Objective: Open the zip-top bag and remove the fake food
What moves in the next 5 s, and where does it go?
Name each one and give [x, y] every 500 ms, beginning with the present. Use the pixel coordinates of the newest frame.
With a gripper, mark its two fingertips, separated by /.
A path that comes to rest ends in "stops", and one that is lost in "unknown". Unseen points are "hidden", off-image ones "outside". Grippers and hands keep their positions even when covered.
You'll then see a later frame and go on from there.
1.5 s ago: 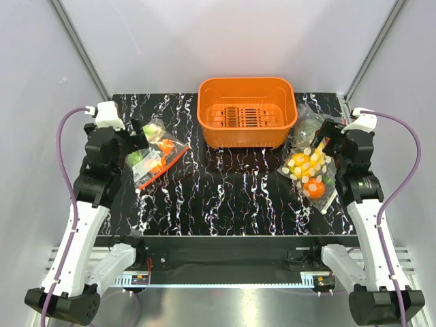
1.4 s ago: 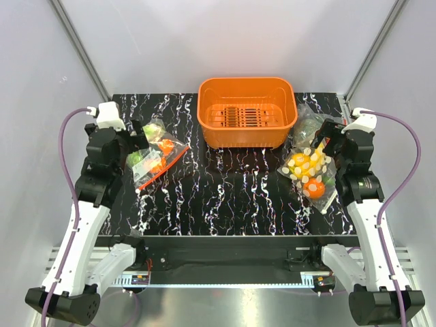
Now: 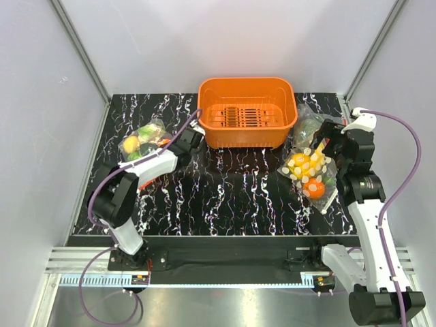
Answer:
clear zip-top bag with red zipper: [153, 153] [168, 163] [184, 174] [201, 183] [207, 188] [215, 193] [227, 192] [226, 191] [228, 192] [232, 192] [234, 191]
fake orange: [157, 165] [168, 174] [178, 184] [195, 188] [200, 193] [206, 197] [212, 188] [215, 187] [219, 189] [224, 191] [229, 192]
fake orange: [166, 147] [182, 160] [199, 174] [219, 183] [224, 190] [228, 188] [235, 188] [238, 187] [240, 188] [243, 188] [246, 187]
light green fake fruit: [135, 159] hidden hidden [187, 191] [192, 196] [196, 202] [204, 193] [204, 190] [207, 190] [210, 190] [213, 191]
pale green fake cabbage: [151, 132] [176, 148] [201, 164] [224, 182] [230, 193] [235, 199] [240, 204] [241, 204] [242, 205] [246, 204] [248, 204]
robot's left gripper: [171, 155]/[176, 157] [177, 159]/[177, 159] [193, 178]/[193, 178] [209, 176]/[209, 176] [213, 180]/[213, 180] [214, 174]/[221, 185] [185, 170]/[201, 179] [165, 175]/[184, 179] [174, 176]/[188, 180] [192, 182]/[196, 184] [200, 187]/[200, 187]
robot's right gripper: [317, 133]/[342, 140] [299, 136]/[323, 137] [263, 153]/[281, 143] [230, 175]/[242, 155] [220, 179]/[228, 162] [223, 175]/[223, 175] [237, 173]/[237, 173] [240, 173]/[240, 173] [242, 175]/[242, 175] [244, 174]/[244, 174] [248, 171]/[248, 171]

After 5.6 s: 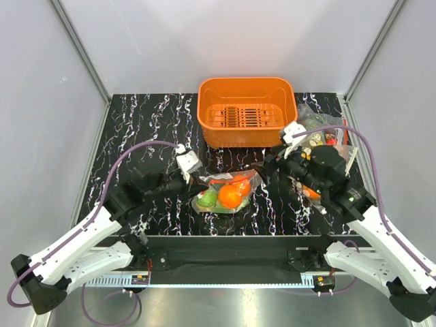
clear zip-top bag with red zipper: [225, 193] [222, 196] [223, 198] [224, 199] [225, 198] [228, 196] [227, 197] [227, 198] [228, 201] [230, 205] [231, 206]
fake orange: [230, 196] [230, 199] [231, 200] [232, 201] [231, 201] [230, 201] [228, 204] [228, 206] [229, 208] [231, 212] [232, 213]
fake orange: [240, 186] [238, 191] [238, 193] [238, 194] [238, 194] [239, 194] [239, 195] [238, 197] [239, 201] [242, 204] [243, 206]
light green fake fruit: [207, 198] [209, 203] [210, 205] [210, 206] [209, 204] [208, 200] [206, 202] [205, 203] [206, 205] [208, 208] [209, 208]
pale green fake cabbage: [230, 203] [228, 206] [227, 207] [227, 208] [227, 209] [227, 210] [223, 212] [222, 213] stops
yellow fake lemon: [201, 204] [201, 207] [202, 209] [202, 210] [202, 209] [201, 207] [197, 208] stops
robot's left gripper: [209, 186]/[209, 186] [209, 194]/[209, 194] [212, 194]/[212, 194] [210, 182]/[215, 199] [204, 181]/[212, 198] [202, 177]/[212, 194] [208, 176]/[215, 185] [209, 181]/[215, 191] [215, 189]/[215, 189] [218, 194]/[218, 194] [219, 196]/[219, 196]
robot's right gripper: [252, 164]/[271, 148] [228, 185]/[237, 167] [220, 197]/[226, 179] [220, 190]/[220, 190] [221, 187]/[221, 187] [224, 177]/[224, 177] [222, 183]/[222, 183] [223, 183]/[223, 183] [225, 189]/[228, 182] [221, 185]/[222, 176] [210, 185]/[211, 177]

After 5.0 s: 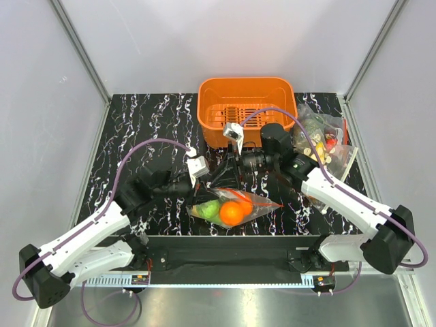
clear zip-top bag with red zipper: [231, 206] [231, 207] [231, 207] [230, 207] [227, 208] [222, 205] [214, 197] [206, 192] [202, 188] [201, 187] [204, 190]
fake orange: [232, 213] [232, 213] [232, 214] [231, 214] [229, 214] [220, 211] [207, 203] [202, 198] [201, 195] [204, 193] [207, 196]
fake orange: [243, 206] [243, 206] [243, 206] [242, 207] [239, 207] [234, 206] [225, 204] [220, 199] [217, 193] [216, 188] [217, 192]
light green fake fruit: [209, 208] [209, 209] [209, 209] [208, 210] [205, 209] [200, 203] [192, 191] [184, 187] [180, 186] [180, 187] [183, 189]
pale green fake cabbage: [222, 216] [222, 216] [222, 216] [222, 217] [220, 219] [217, 217] [213, 212] [209, 209] [204, 206] [197, 203] [198, 204]
yellow fake lemon: [198, 211] [198, 211] [198, 212] [197, 212] [194, 213] [192, 213] hidden hidden hidden [171, 194] [172, 193]
dark green fake avocado: [223, 200] [223, 201] [223, 201] [222, 201] [221, 201] [216, 198] [209, 191] [203, 185] [200, 182] stops
robot's left gripper: [219, 196]/[219, 196] [220, 197]/[220, 197] [219, 194]/[221, 199] [220, 196]/[220, 196] [217, 195]/[217, 195] [208, 184]/[208, 184] [196, 172]/[196, 172] [182, 166]/[182, 166] [183, 166]/[183, 166] [191, 169]/[191, 169] [195, 172]/[195, 172]
robot's right gripper: [210, 185]/[211, 177] [208, 186]/[208, 185] [208, 187]/[208, 186] [210, 187]/[210, 186] [214, 188]/[214, 187] [218, 189]/[218, 189] [227, 194]/[227, 193] [236, 197]/[237, 196] [242, 198]/[244, 194] [230, 187]/[242, 170] [212, 176]/[223, 159]

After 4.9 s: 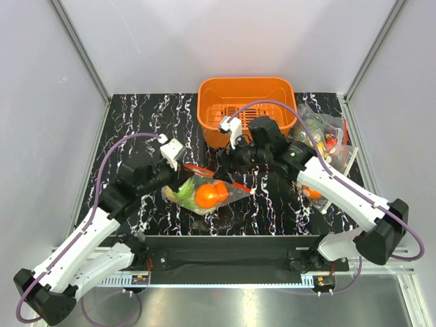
clear zip-top bag with red zipper: [204, 190] [204, 191] [208, 189] [210, 187] stops
light green fake fruit: [183, 189] [184, 189] [188, 188] [192, 182] [194, 178] [195, 177] [196, 176] [197, 176] [198, 176] [199, 175] hidden
pale green fake cabbage: [198, 204] [198, 204] [201, 203] [204, 203] stops
dark green fake avocado: [200, 183] [201, 183] [204, 182] [209, 180] [211, 178] [212, 178] [215, 176] [217, 176] [216, 176] [216, 176] hidden
robot's left gripper: [194, 171]/[194, 171] [195, 172]/[195, 172] [191, 168]/[196, 172] [176, 160]/[191, 167] [189, 164]/[203, 165] [198, 168]/[198, 168] [194, 170]/[194, 170] [199, 171]/[199, 171] [200, 168]/[200, 168] [199, 169]/[199, 169] [199, 171]/[199, 171]
robot's right gripper: [214, 176]/[225, 160] [207, 172]/[217, 156] [207, 171]/[207, 171] [209, 168]/[209, 168] [211, 170]/[211, 170] [213, 168]/[213, 168] [229, 160]/[229, 160] [236, 162]/[246, 156] [223, 166]/[234, 157] [207, 183]/[217, 176] [199, 191]/[211, 183]

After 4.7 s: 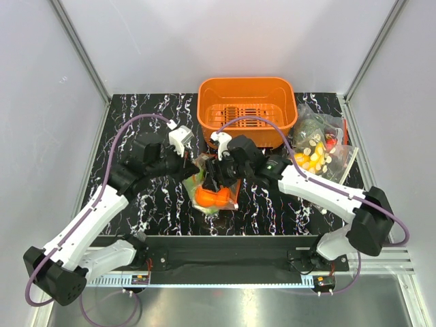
clear zip-top bag with red zipper: [211, 185] [209, 185] [207, 186] [207, 187] [210, 188] [211, 189] [210, 190] [210, 191] [214, 190] [217, 195] [217, 194]
fake orange: [206, 196] [203, 196] [201, 196] [202, 197] [207, 199] [207, 201] [205, 202] [204, 202] [212, 193] [218, 175] [236, 152]
fake orange: [221, 198] [219, 198] [218, 199] [218, 199] [221, 198] [221, 199] [220, 202] [220, 205] [225, 207] [230, 209] [230, 209]
light green fake fruit: [198, 176] hidden hidden hidden [196, 182] [195, 182] [195, 183] [196, 184] [203, 181] [206, 187] [206, 187]
pale green fake cabbage: [207, 204] [207, 204] [207, 204] [207, 205] [208, 205] [208, 206] [208, 207] [209, 208] [213, 211] [217, 212] [217, 212]
robot's right gripper: [203, 186]/[215, 179] [197, 194]/[210, 185] [195, 194]/[209, 186] [195, 193]/[210, 186] [202, 188]/[219, 182] [203, 191]/[220, 184] [200, 197]/[216, 190] [199, 201]/[209, 196] [209, 194]/[219, 188] [216, 174]/[228, 169] [235, 144]/[249, 139]

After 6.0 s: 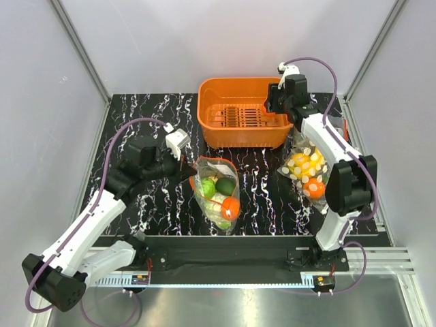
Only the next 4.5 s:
fake orange: [272, 108] [255, 121] [244, 119] stops
robot's right gripper: [267, 104]/[279, 103] [262, 103]/[283, 102] [225, 126]/[244, 117] [206, 179]/[217, 165] [207, 184]/[220, 174] [201, 192]/[213, 182] [196, 190]/[212, 178] [195, 193]/[210, 182] [198, 192]/[210, 184] [200, 187]/[213, 179]

